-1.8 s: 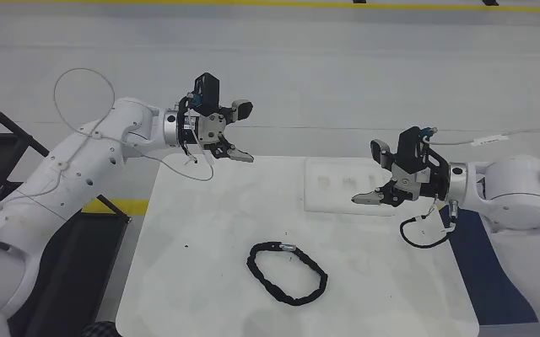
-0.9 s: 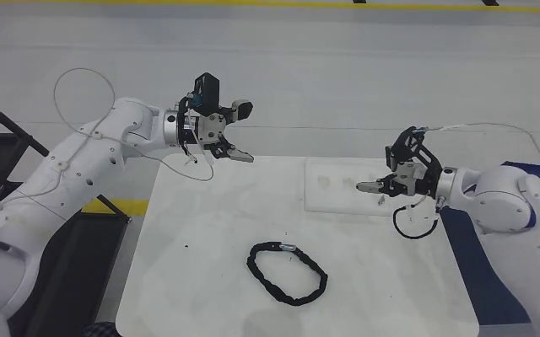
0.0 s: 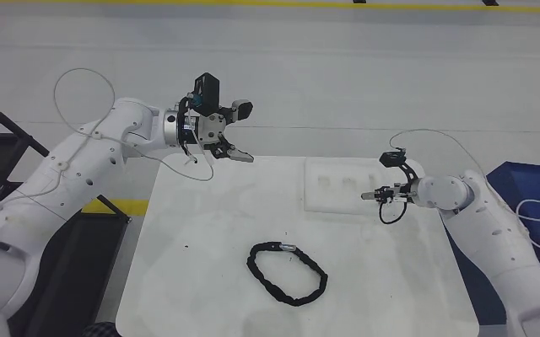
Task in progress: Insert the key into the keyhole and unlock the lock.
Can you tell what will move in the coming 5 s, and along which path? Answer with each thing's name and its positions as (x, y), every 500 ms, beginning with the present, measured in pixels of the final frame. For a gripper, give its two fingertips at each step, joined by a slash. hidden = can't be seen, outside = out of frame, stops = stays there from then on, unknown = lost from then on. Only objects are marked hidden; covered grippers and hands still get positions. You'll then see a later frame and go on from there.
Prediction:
small metal key: (381, 200) (381, 200) (381, 200) (381, 199) (377, 188) (367, 178) (362, 174) stops
robot's left gripper: (251, 106)/(252, 162) (251, 106)/(252, 162) (251, 106)/(252, 162) (251, 106)/(252, 162) (251, 106)/(252, 162) (251, 106)/(252, 162) (251, 106)/(252, 162) (251, 106)/(252, 162) (266, 154)/(261, 210) (276, 194)/(265, 244) (280, 206)/(268, 254)
robot's right gripper: (360, 197)/(392, 192) (360, 199)/(387, 197) (368, 203)/(383, 202) (378, 202)/(379, 202) (379, 192)/(380, 191) (364, 174)/(364, 174) stops

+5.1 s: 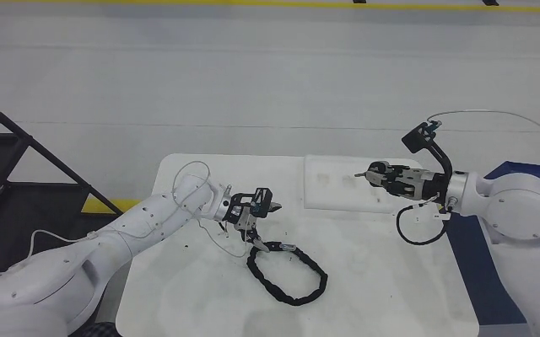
small metal key: (363, 174) (363, 174) (363, 174) (363, 174) (363, 175) (361, 176) (352, 189) (336, 203) (333, 204) (326, 207) (326, 206)
black chain lock: (287, 273) (287, 273) (287, 273) (287, 273) (288, 273) (291, 267) (302, 247) (305, 231) (299, 225) (312, 227) (311, 225)
robot's left gripper: (280, 206)/(268, 254) (281, 210)/(270, 258) (286, 223)/(276, 269) (290, 228)/(279, 270) (290, 245)/(288, 252) (298, 236)/(298, 237) (309, 214)/(309, 216) (307, 208)/(307, 210) (306, 205)/(306, 207) (320, 207)/(320, 209) (320, 206)/(320, 208)
robot's right gripper: (363, 174)/(364, 174) (363, 174)/(364, 174) (363, 174)/(364, 174) (363, 174)/(364, 174) (363, 174)/(364, 174) (363, 174)/(364, 174) (352, 192)/(352, 192) (337, 202)/(338, 202) (335, 203)/(335, 203) (325, 205)/(325, 205) (325, 205)/(326, 205)

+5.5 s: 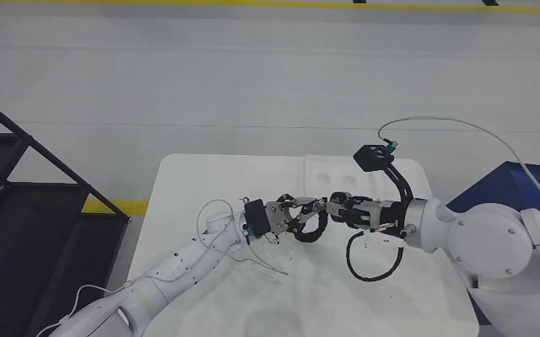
robot's right gripper: (324, 206)/(325, 206) (326, 203)/(327, 202) (324, 205)/(325, 204) (323, 204)/(324, 204) (321, 203)/(322, 202) (320, 205)/(321, 205) (317, 207)/(323, 204) (304, 219)/(346, 185) (318, 240)/(347, 189) (320, 244)/(346, 186) (314, 251)/(335, 191)

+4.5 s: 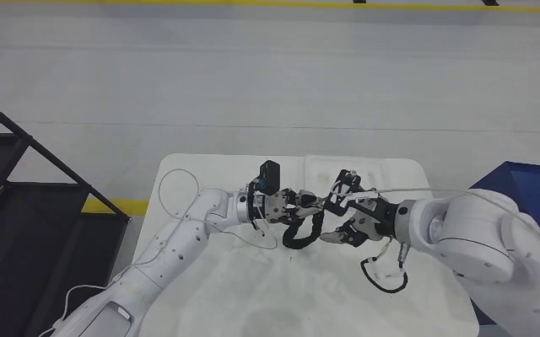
small metal key: (327, 199) hidden hidden hidden hidden hidden (331, 217) (330, 221) (321, 259) (331, 267) (335, 270)
black chain lock: (304, 224) (305, 227) (306, 228) (306, 229) (305, 231) (307, 232) (316, 242) (310, 245) (304, 260) stops
robot's left gripper: (319, 203)/(319, 205) (325, 209)/(325, 211) (326, 210)/(326, 212) (323, 212)/(323, 214) (325, 215)/(325, 216) (326, 217)/(326, 218) (330, 222)/(330, 224) (321, 224)/(321, 225) (314, 258)/(314, 260) (315, 195)/(316, 238) (297, 130)/(300, 179)
robot's right gripper: (321, 243)/(347, 186) (314, 251)/(335, 191) (319, 252)/(338, 190) (328, 238)/(338, 188) (332, 223)/(336, 201) (331, 218)/(334, 206) (332, 213)/(333, 211) (328, 226)/(345, 196) (341, 231)/(370, 182) (353, 225)/(370, 173) (364, 187)/(376, 137)

